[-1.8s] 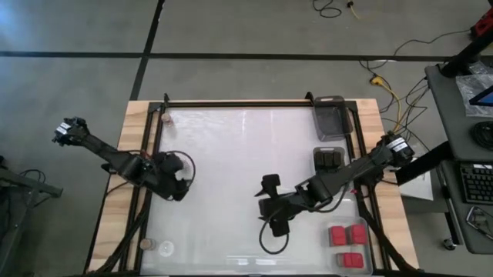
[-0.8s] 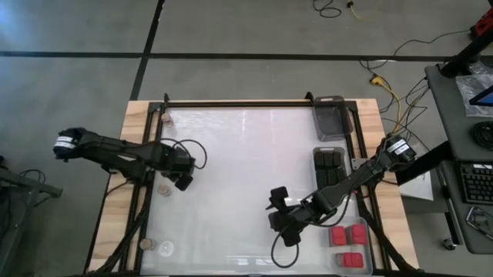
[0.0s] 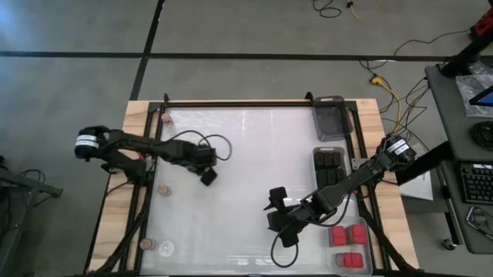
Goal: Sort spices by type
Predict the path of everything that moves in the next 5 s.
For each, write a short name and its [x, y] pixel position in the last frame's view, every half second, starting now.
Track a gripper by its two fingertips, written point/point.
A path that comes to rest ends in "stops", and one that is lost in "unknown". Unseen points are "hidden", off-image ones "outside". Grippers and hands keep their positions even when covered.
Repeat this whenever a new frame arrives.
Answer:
robot's left gripper: [202, 168]/[202, 168] [212, 162]/[212, 162] [213, 158]/[213, 158] [209, 171]/[209, 171] [208, 176]/[208, 176] [207, 174]/[207, 174] [208, 174]/[208, 174] [210, 173]/[210, 173] [210, 173]/[210, 173] [211, 172]/[211, 172] [214, 168]/[214, 168]
robot's right gripper: [268, 227]/[264, 211] [268, 226]/[265, 210] [252, 198]/[253, 179] [225, 174]/[228, 158] [215, 162]/[217, 146] [218, 165]/[220, 149] [220, 163]/[222, 151] [221, 161]/[222, 153] [232, 163]/[232, 155] [269, 148]/[269, 140] [315, 124]/[319, 117]

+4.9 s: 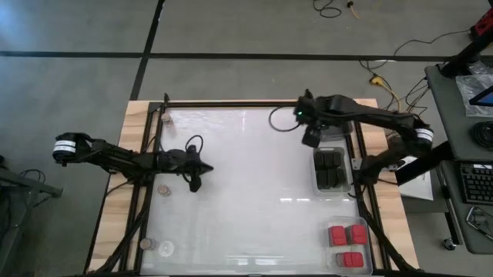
robot's right gripper: [310, 129]/[312, 121] [321, 115]/[327, 110] [321, 111]/[328, 109] [320, 115]/[328, 112] [320, 113]/[330, 110] [322, 121]/[328, 121] [330, 117]/[331, 117] [330, 110]/[332, 110] [322, 110]/[323, 109] [325, 117]/[325, 117] [326, 121]/[327, 121]

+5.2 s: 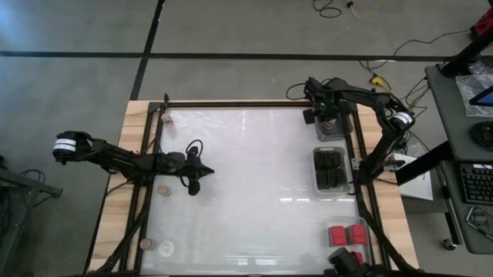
robot's right gripper: [324, 120]/[325, 120] [331, 122]/[332, 121] [328, 113]/[329, 113] [331, 115]/[332, 115] [331, 119]/[331, 118] [339, 117]/[340, 117] [338, 122]/[338, 122] [332, 125]/[333, 125] [332, 124]/[333, 124] [335, 131]/[336, 131] [338, 130]/[339, 129]

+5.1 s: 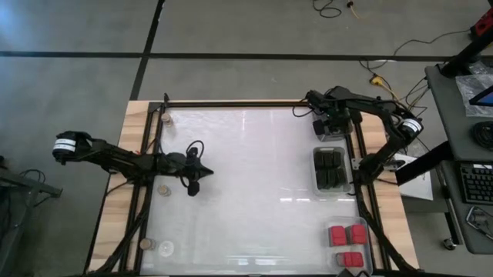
small glass spice jar with cork lid: [164, 190] [164, 190] hidden hidden hidden [164, 190] hidden hidden [235, 197] hidden hidden
robot's left gripper: [213, 173]/[213, 173] [199, 162]/[199, 162] [174, 185]/[176, 192] [154, 184]/[153, 196] [156, 180]/[153, 191] [175, 187]/[172, 198] [154, 186]/[152, 197] [162, 187]/[160, 198] [203, 189]/[200, 199] [216, 190]/[214, 200] [220, 192]/[218, 203]
robot's right gripper: [338, 129]/[339, 129] [311, 122]/[311, 122] [276, 151]/[280, 145] [263, 172]/[270, 158] [263, 176]/[270, 161] [263, 177]/[270, 162] [264, 179]/[271, 163] [264, 179]/[271, 163] [264, 180]/[270, 165] [255, 198]/[258, 181] [237, 203]/[240, 184]

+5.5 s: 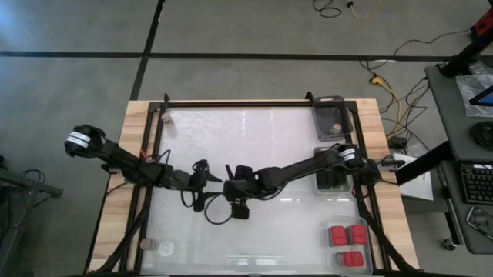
robot's right gripper: [230, 202]/[232, 185] [233, 204]/[234, 190] [234, 206]/[235, 191] [232, 205]/[234, 188] [230, 208]/[229, 190] [235, 206]/[236, 189] [234, 204]/[235, 192] [235, 201]/[234, 193] [246, 192]/[245, 185] [254, 180]/[255, 173] [264, 182]/[273, 172]

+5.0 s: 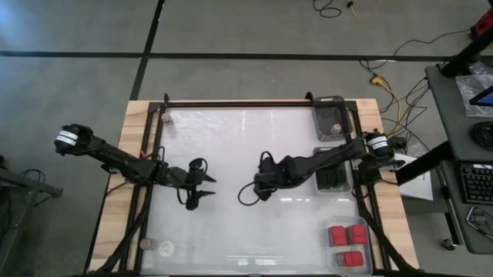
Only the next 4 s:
robot's right gripper: [264, 182]/[273, 172] [251, 185]/[263, 174] [255, 193]/[266, 179] [258, 189]/[270, 177] [251, 192]/[263, 180] [253, 190]/[266, 180] [253, 188]/[265, 179] [255, 184]/[265, 178] [255, 182]/[263, 178]

